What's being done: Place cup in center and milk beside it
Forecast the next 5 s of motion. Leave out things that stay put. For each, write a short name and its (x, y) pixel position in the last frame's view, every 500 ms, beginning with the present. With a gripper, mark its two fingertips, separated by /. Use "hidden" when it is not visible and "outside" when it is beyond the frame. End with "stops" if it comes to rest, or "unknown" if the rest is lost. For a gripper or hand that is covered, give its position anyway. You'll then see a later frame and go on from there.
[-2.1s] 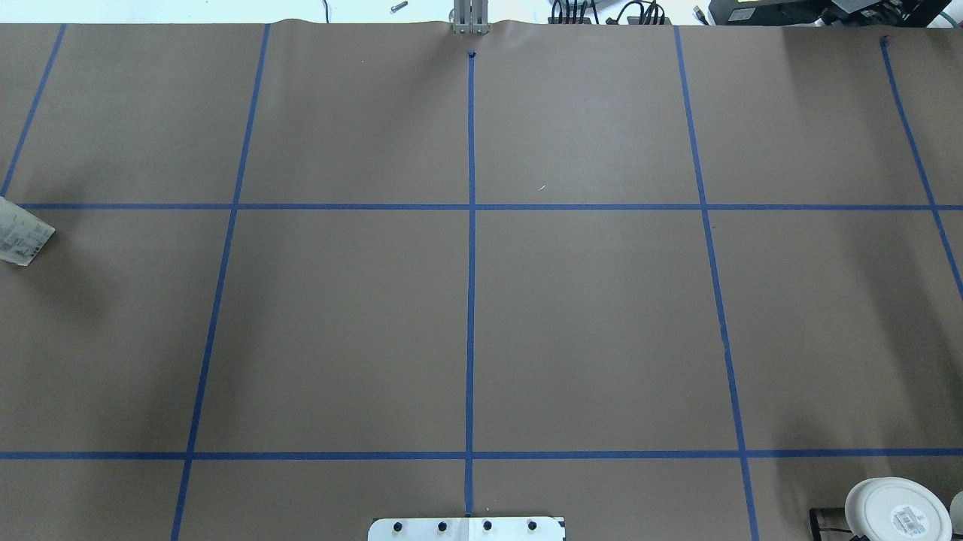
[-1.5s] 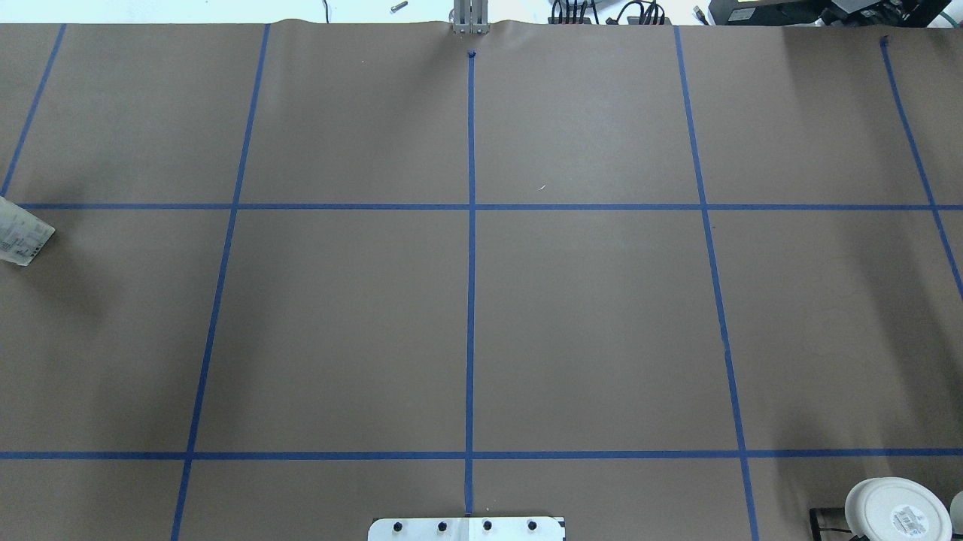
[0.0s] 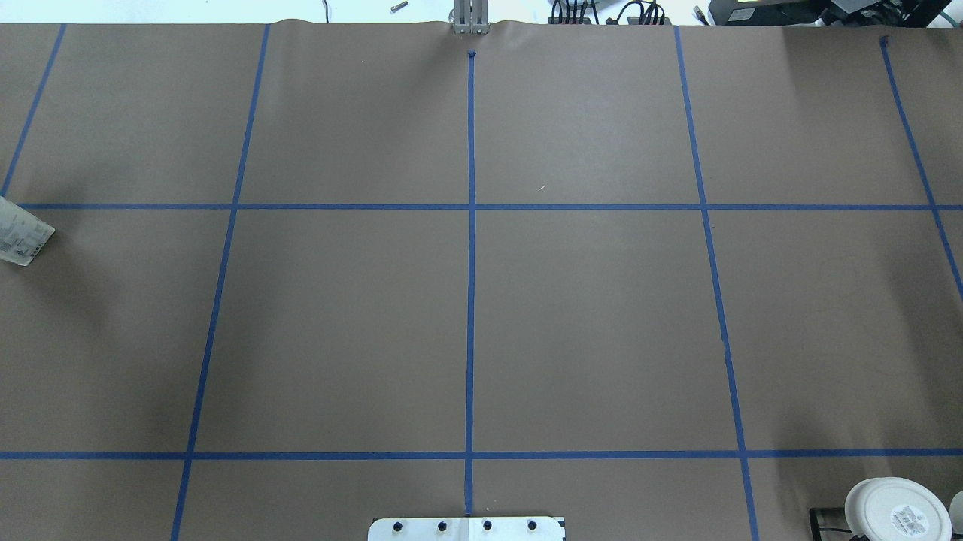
white mug: hidden hidden hidden hidden hidden (864, 133) (730, 150) (567, 228) (491, 267) hidden hidden
robot's right gripper: outside outside outside outside outside (863, 126)/(864, 125) (678, 145)/(680, 145) (538, 214)/(541, 214) (463, 277)/(465, 277) (438, 291)/(442, 291) (422, 270)/(453, 271)

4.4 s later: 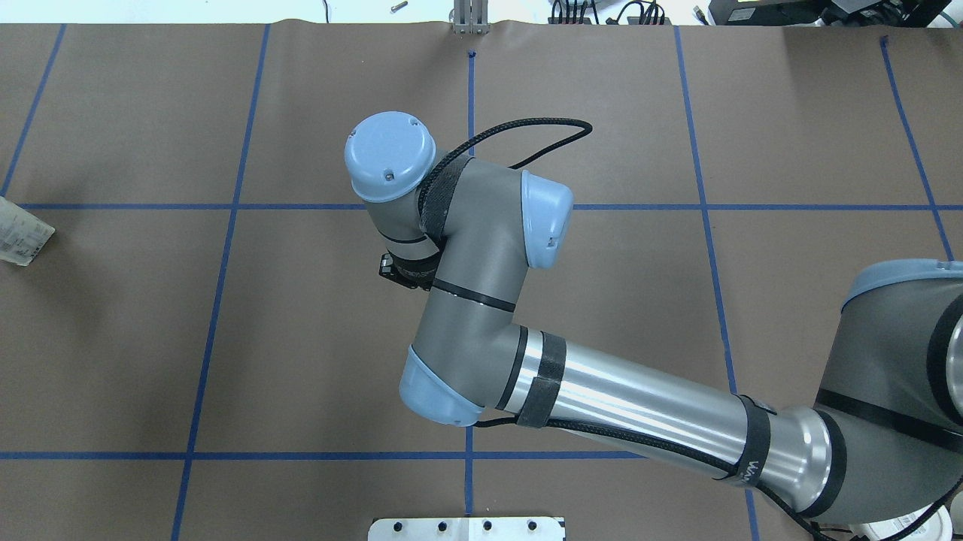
blue and white milk carton: (15, 230) (15, 230) (15, 230) (15, 230) (15, 230) (15, 230) (15, 230) (15, 230) (15, 230) (15, 229) (44, 223)
robot's right gripper: (440, 291)/(443, 291) (430, 281)/(449, 282) (431, 188)/(495, 188) (645, 89)/(710, 77) (904, 91)/outside outside outside stops

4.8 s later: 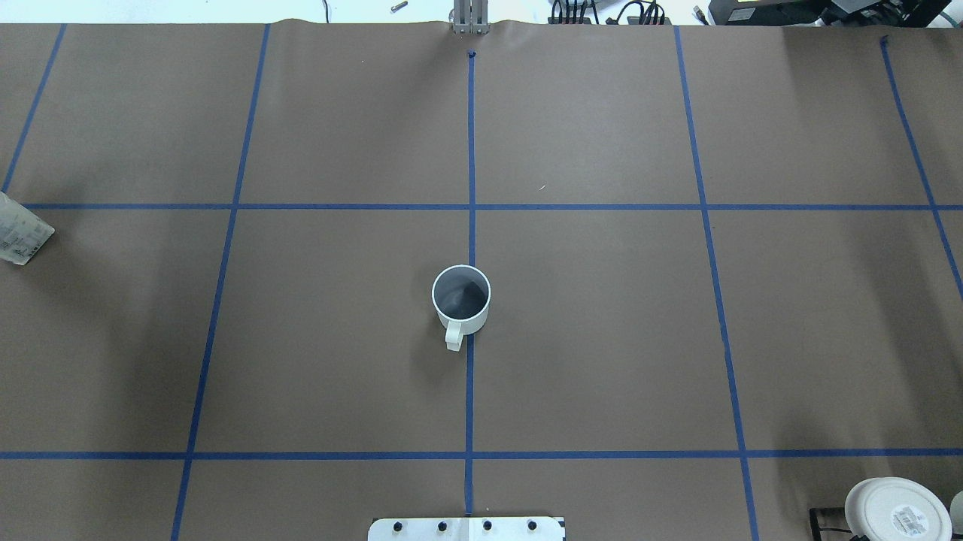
blue and white milk carton: (15, 228) (85, 216) (155, 203) (231, 205) (325, 249) (388, 280) (392, 285) stops
robot's left gripper: outside outside (63, 153)/(86, 155) (211, 178)/(239, 176) (338, 228)/(370, 226) (370, 267)/(402, 265) (370, 270)/(404, 269) (348, 258)/(413, 259) (229, 173)/(293, 192) (20, 119)/(79, 147) outside

